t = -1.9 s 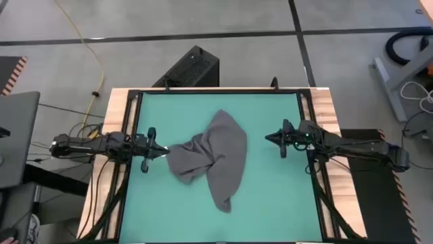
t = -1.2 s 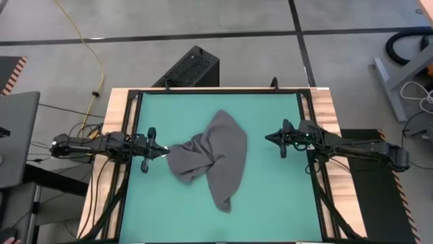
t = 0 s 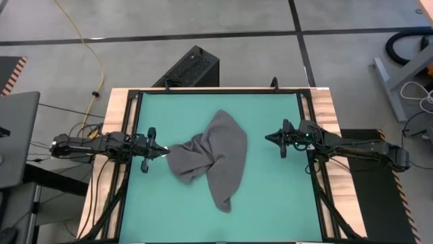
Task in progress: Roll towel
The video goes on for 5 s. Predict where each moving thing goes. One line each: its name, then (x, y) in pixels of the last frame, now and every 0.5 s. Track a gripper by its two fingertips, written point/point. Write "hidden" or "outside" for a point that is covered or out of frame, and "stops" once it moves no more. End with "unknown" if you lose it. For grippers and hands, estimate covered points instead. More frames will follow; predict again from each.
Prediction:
gray towel: (214, 157) (214, 157) (214, 157) (214, 157) (214, 157) (214, 157) (214, 157) (214, 157) (214, 156) (201, 172) (188, 188)
robot's left gripper: (170, 152)/(170, 152) (170, 152)/(170, 152) (170, 151)/(170, 151) (170, 145)/(170, 145) (179, 162)/(179, 162) (173, 143)/(174, 147) (173, 141)/(175, 148) (176, 148)/(176, 148) (182, 139)/(182, 139) (163, 152)/(163, 152) (170, 154)/(170, 154)
robot's right gripper: (264, 138)/(265, 137) (264, 138)/(265, 137) (264, 138)/(265, 137) (264, 130)/(264, 129) (263, 141)/(263, 140) (240, 158)/(240, 156) (227, 155)/(227, 150) (227, 155)/(227, 150) (228, 155)/(228, 149) (228, 148)/(229, 143) (202, 158)/(204, 146)

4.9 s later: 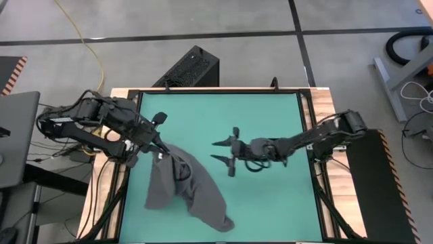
gray towel: (188, 188) (189, 188) (190, 188) (190, 168) (228, 125) (224, 144) (221, 150) (220, 149) (220, 148) (219, 147) (203, 141)
robot's left gripper: (169, 154)/(169, 154) (167, 158)/(167, 158) (159, 163)/(159, 163) (157, 131)/(157, 131) (148, 86)/(148, 86) (178, 132)/(178, 132) (200, 149)/(200, 151) (200, 147)/(200, 156) (202, 143)/(203, 149) (195, 129)/(195, 129) (174, 104)/(174, 104)
robot's right gripper: (210, 155)/(212, 144) (186, 174)/(185, 161) (179, 168)/(180, 159) (198, 127)/(198, 127) (230, 95)/(230, 95) (233, 123)/(233, 123) (235, 139)/(236, 139) (231, 136)/(231, 136) (230, 135)/(231, 135) (227, 138)/(227, 137) (211, 144)/(211, 143)

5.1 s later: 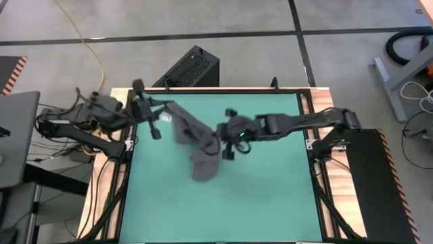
gray towel: (200, 139) (218, 120) (216, 134) (229, 148) (223, 151) (221, 151) (220, 150) (217, 150) (212, 161) (220, 154) (222, 142)
robot's left gripper: (173, 98)/(173, 98) (184, 63)/(184, 63) (184, 89)/(184, 89) (179, 140)/(179, 140) (169, 149)/(169, 149) (169, 147)/(169, 147) (170, 146)/(170, 146) (162, 133)/(162, 133) (134, 133)/(134, 133) (143, 110)/(143, 110) (143, 88)/(143, 88)
robot's right gripper: (215, 133)/(215, 133) (237, 84)/(237, 83) (225, 159)/(225, 158) (242, 175)/(242, 168) (268, 162)/(269, 155) (276, 158)/(275, 151) (269, 155)/(269, 154) (276, 138)/(276, 138) (296, 138)/(296, 138) (295, 123)/(295, 123) (291, 96)/(291, 95)

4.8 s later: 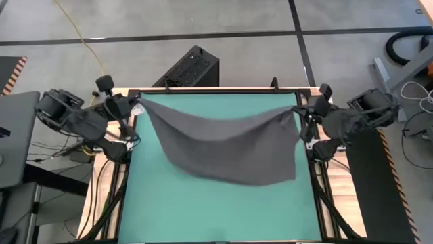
gray towel: (226, 145) (217, 137) (208, 128) (208, 129) (213, 119) (214, 120) (215, 170) (210, 173) (213, 166) (214, 161) (212, 151)
robot's left gripper: (142, 96)/(142, 96) (145, 83)/(145, 83) (145, 74)/(145, 74) (139, 75)/(139, 75) (144, 46)/(144, 46) (145, 108)/(145, 108) (137, 159)/(137, 159) (148, 153)/(148, 153) (154, 126)/(154, 126) (152, 121)/(152, 121) (148, 106)/(148, 106)
robot's right gripper: (292, 106)/(292, 105) (288, 91)/(289, 90) (280, 106)/(280, 106) (282, 112)/(282, 112) (278, 79)/(278, 79) (273, 149)/(273, 148) (264, 219)/(264, 219) (262, 185)/(262, 184) (276, 167)/(276, 167) (283, 158)/(283, 158) (282, 156)/(282, 156)

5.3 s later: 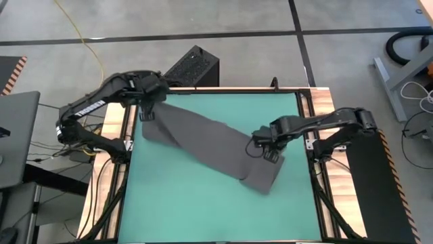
gray towel: (210, 144) (214, 114) (210, 84) (217, 135) (205, 141) stops
robot's left gripper: (151, 95)/(151, 95) (149, 58)/(149, 58) (143, 51)/(143, 51) (157, 110)/(157, 110) (140, 97)/(140, 97) (145, 95)/(145, 95) (149, 93)/(149, 93) (141, 88)/(142, 93) (164, 121)/(164, 126) (158, 127)/(156, 133) (159, 133)/(156, 140)
robot's right gripper: (276, 142)/(276, 142) (277, 92)/(277, 91) (274, 100)/(274, 100) (279, 177)/(279, 177) (270, 146)/(270, 146) (273, 148)/(273, 148) (266, 148)/(266, 148) (271, 138)/(274, 133) (261, 155)/(264, 147) (234, 169)/(235, 160) (230, 165)/(232, 156)

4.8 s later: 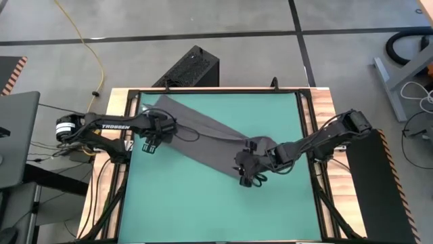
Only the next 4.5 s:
gray towel: (206, 140) (206, 140) (207, 140) (211, 146) (218, 171) (221, 145) (223, 127) (216, 143) stops
robot's left gripper: (159, 131)/(157, 138) (158, 134)/(156, 140) (157, 138)/(157, 138) (162, 129)/(162, 129) (168, 133)/(168, 133) (170, 104)/(170, 104) (163, 121)/(163, 121) (154, 130)/(154, 130) (158, 128)/(158, 128) (157, 125)/(157, 125)
robot's right gripper: (232, 167)/(234, 158) (223, 168)/(225, 159) (220, 173)/(222, 166) (234, 163)/(234, 162) (261, 170)/(261, 170) (258, 133)/(258, 133) (245, 163)/(245, 163) (235, 174)/(234, 172) (253, 159)/(254, 156) (251, 177)/(252, 171)

